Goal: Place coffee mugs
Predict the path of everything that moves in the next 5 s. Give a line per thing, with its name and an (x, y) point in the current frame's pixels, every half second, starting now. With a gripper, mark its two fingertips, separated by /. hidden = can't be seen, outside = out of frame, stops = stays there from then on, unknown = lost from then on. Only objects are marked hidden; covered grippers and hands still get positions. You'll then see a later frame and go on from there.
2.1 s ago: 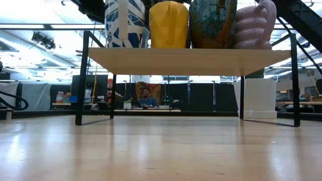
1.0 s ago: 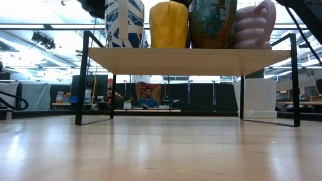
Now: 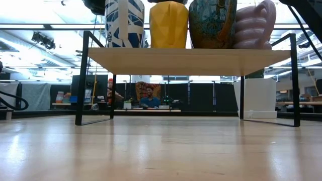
dark teal mug: (205, 35) (205, 35) (205, 35) (205, 35) (203, 35) (201, 35) (199, 35) stops
left gripper: (124, 19)/(124, 25) (124, 19)/(124, 25) (124, 19)/(124, 25) (124, 19)/(124, 25) (124, 19)/(124, 25) (124, 19)/(124, 25) (124, 19)/(124, 25) (123, 17)/(123, 23) (123, 14)/(123, 20) (121, 12)/(121, 18) (120, 13)/(120, 19)
right gripper: (161, 23)/(170, 22) (168, 22)/(177, 21) (187, 22)/(196, 21) (203, 23)/(212, 22) (204, 23)/(213, 22) (201, 22)/(210, 21) (198, 22)/(207, 21) (198, 17)/(207, 16) (200, 11)/(209, 10) (184, 8)/(193, 7) (163, 14)/(172, 13)

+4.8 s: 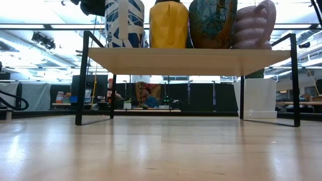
left gripper: (121, 13)/(121, 19) (120, 12)/(120, 18) (117, 8)/(118, 15) (109, 3)/(112, 11) (91, 6)/(97, 13) (88, 19)/(91, 28) (86, 26)/(85, 36) (86, 30)/(85, 39) (86, 33)/(85, 42) stops
right gripper: (163, 12)/(172, 11) (164, 18)/(173, 17) (174, 9)/(184, 9) (181, 2)/(193, 3) outside (253, 14)/(259, 17) (259, 24)/(265, 30) (263, 29)/(267, 36) (267, 34)/(269, 42) (269, 38)/(271, 46) (269, 40)/(271, 48)

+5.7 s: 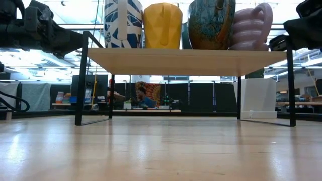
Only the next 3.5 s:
left gripper: (86, 35)/(85, 45) (86, 38)/(85, 47) (86, 40)/(85, 49) stops

